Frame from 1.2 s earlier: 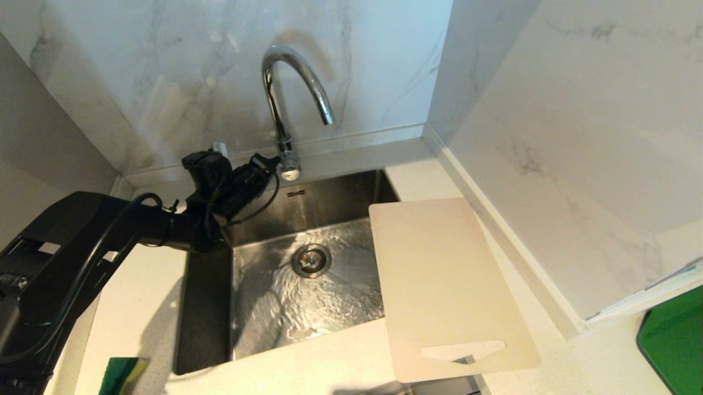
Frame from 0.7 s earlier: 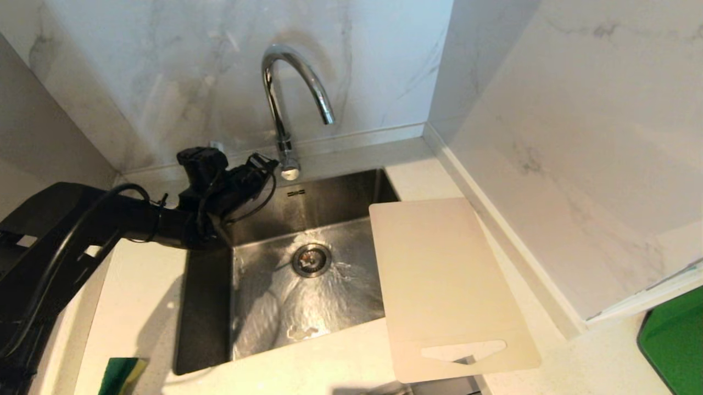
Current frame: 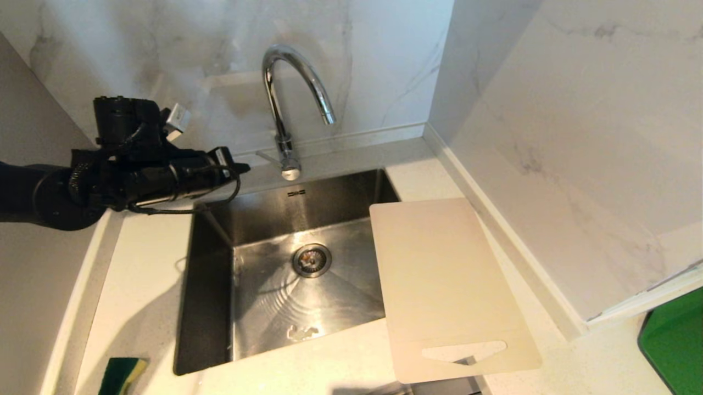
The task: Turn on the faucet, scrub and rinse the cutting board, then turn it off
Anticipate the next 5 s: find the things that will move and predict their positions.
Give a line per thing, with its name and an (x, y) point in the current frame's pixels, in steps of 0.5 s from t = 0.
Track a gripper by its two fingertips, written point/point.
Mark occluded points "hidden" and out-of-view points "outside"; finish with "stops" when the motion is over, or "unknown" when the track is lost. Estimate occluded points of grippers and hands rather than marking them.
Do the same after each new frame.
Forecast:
robot's left gripper: (244, 170)/(244, 169) (143, 197)/(144, 197) (53, 289)/(55, 289) outside outside outside outside stops

